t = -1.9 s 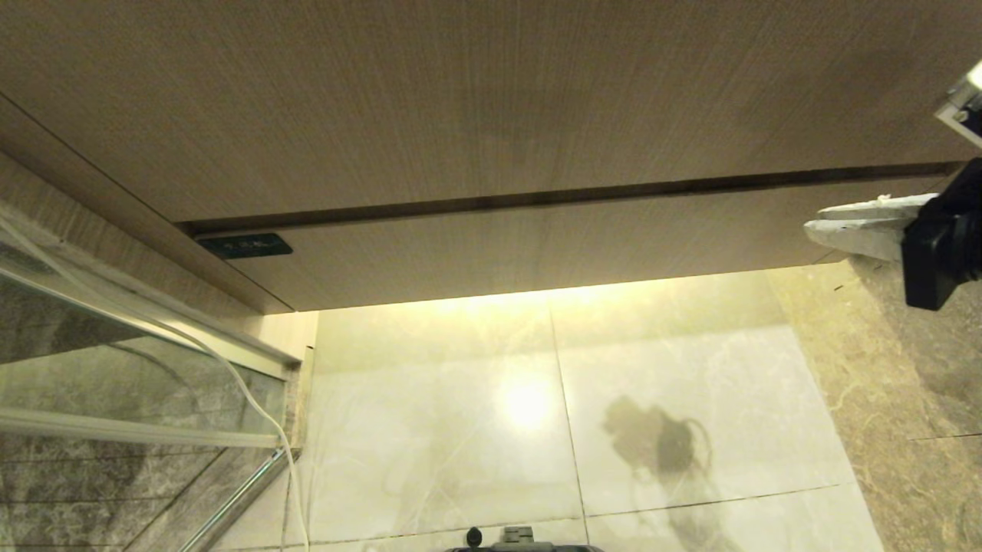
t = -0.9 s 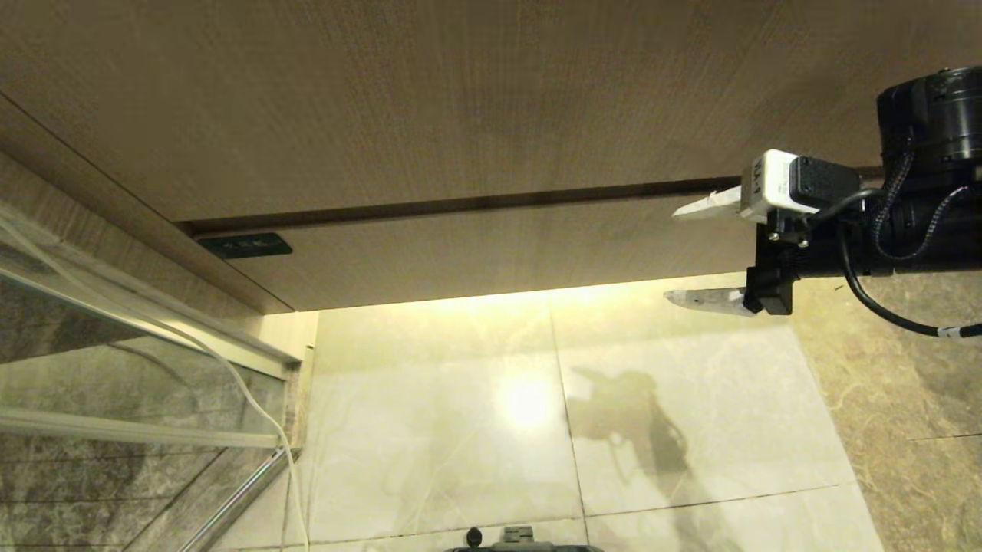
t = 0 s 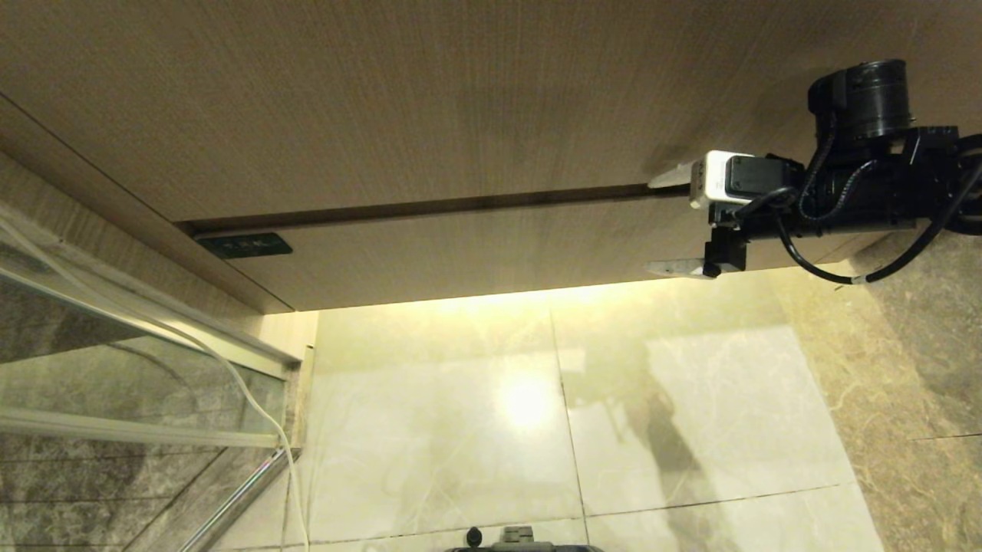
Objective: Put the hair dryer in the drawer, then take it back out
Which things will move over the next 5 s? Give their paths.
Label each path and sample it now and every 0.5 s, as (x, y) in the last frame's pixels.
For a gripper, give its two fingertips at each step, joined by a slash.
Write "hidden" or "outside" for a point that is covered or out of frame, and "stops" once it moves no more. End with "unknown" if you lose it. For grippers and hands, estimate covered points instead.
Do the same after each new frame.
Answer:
robot's right gripper: (641, 251)/(649, 167) (636, 248)/(644, 168) (634, 255)/(642, 181) (630, 259)/(637, 187) (643, 270)/(644, 198) (650, 258)/(650, 180) (673, 255)/(670, 166) (670, 271)/(661, 184) (645, 252)/(645, 168) (638, 250)/(642, 172) (625, 248)/(633, 175)

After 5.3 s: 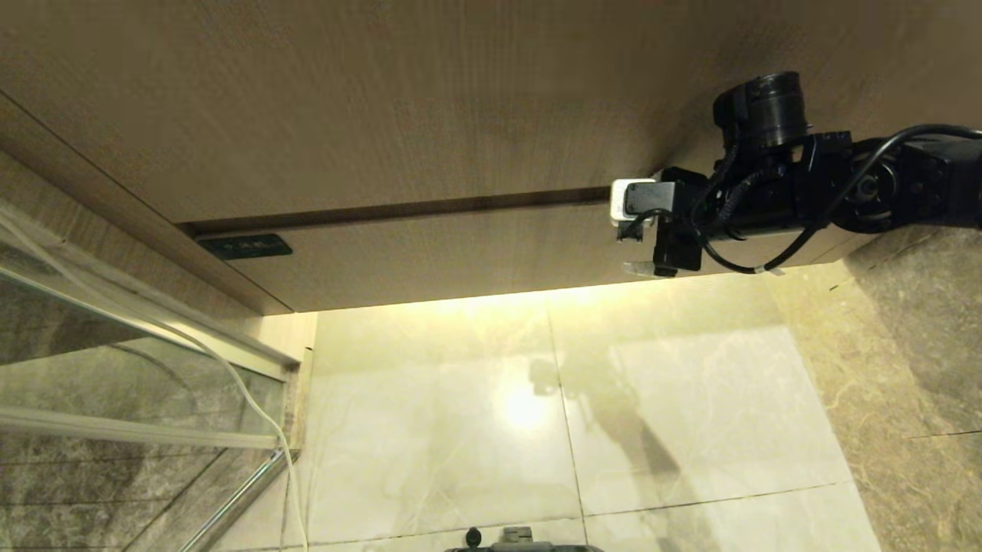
robot's right gripper: (623, 251)/(631, 180) (630, 266)/(638, 196) (648, 289)/(652, 215) (657, 282)/(663, 200) (648, 299)/(655, 210) (625, 273)/(643, 185) (620, 258)/(642, 176) (613, 254)/(636, 174) (610, 248)/(635, 170) (615, 254)/(638, 179) (627, 274)/(644, 201)

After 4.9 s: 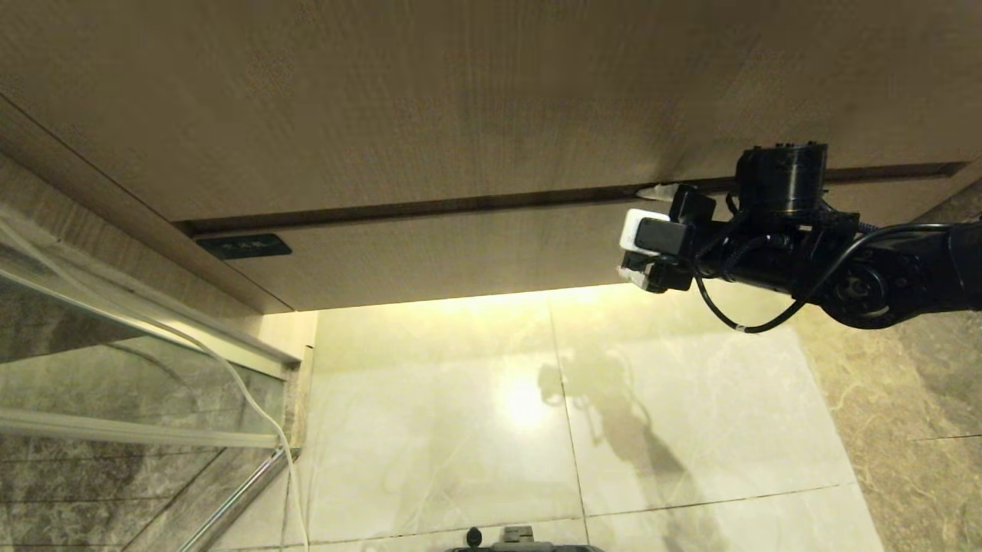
wooden drawer: (565, 245) (566, 264) (568, 288) (571, 314) (575, 354) (577, 378) (579, 383) stops
white hair dryer: hidden hidden hidden (759, 216) (781, 260) (794, 287) (798, 294) (803, 301) (804, 302) stops
robot's right gripper: (623, 269)/(642, 195) (644, 291)/(658, 217) (657, 311)/(666, 237) (701, 405)/(700, 325) (763, 496)/(769, 402) (805, 415)/(821, 378) (864, 348)/(866, 347) (883, 331)/(895, 327) (832, 303)/(882, 297) (810, 305)/(873, 302) (779, 293)/(841, 290)

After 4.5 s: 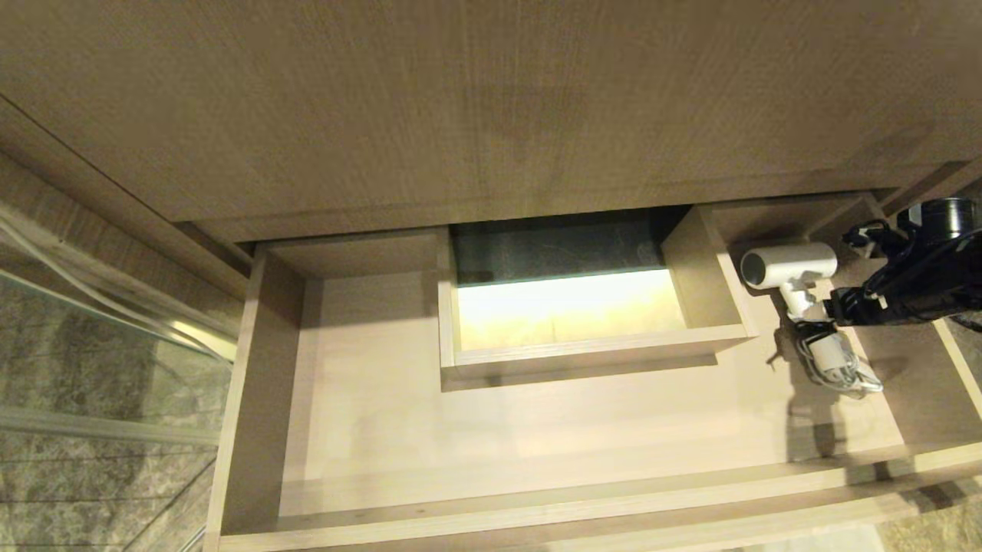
wooden drawer: (580, 389) (580, 389) (580, 389) (580, 389) (580, 389) (580, 389) (580, 392) (580, 397) (576, 400) (571, 407) (571, 423)
white hair dryer: (804, 302) (811, 306) (819, 309) (828, 311) (881, 285) (945, 252) (980, 227) hidden hidden hidden hidden
robot's right gripper: (807, 304)/(871, 300) (777, 293)/(840, 290) (777, 299)/(811, 298) (799, 299)/(827, 298) (845, 273)/(877, 269) (952, 260)/outside outside outside stops

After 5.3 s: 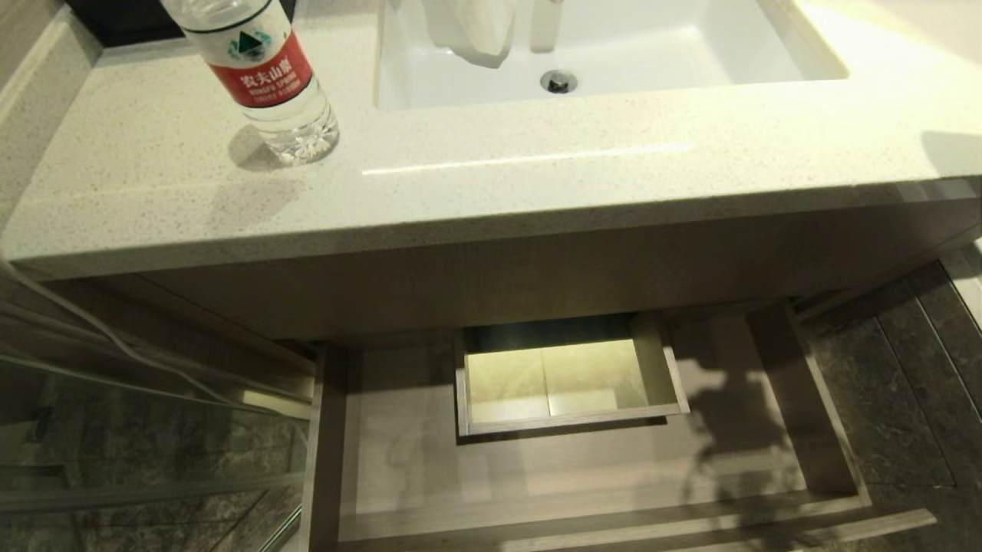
wooden drawer: (572, 440) (577, 480) (578, 497) (578, 497) (578, 497) (578, 497) (578, 484) (577, 469) (575, 453) (576, 437) (577, 422)
white hair dryer: hidden hidden (980, 23) (973, 79) (971, 92) (971, 92) (958, 79) (942, 62) (926, 45) hidden hidden

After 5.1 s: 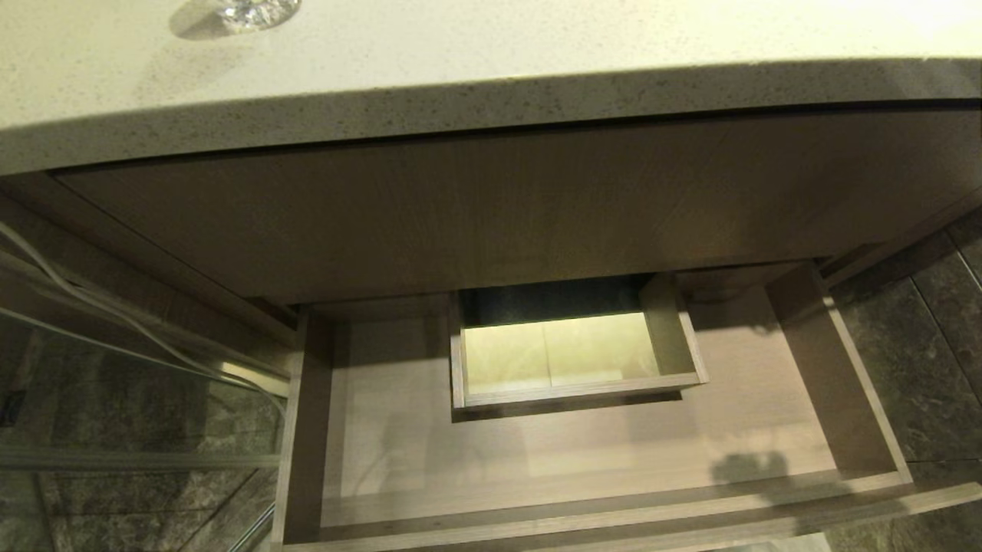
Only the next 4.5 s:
wooden drawer: (577, 420) (581, 414) (583, 406) (583, 405) (583, 405) (583, 405) (583, 405) (583, 402) (581, 391) (573, 349)

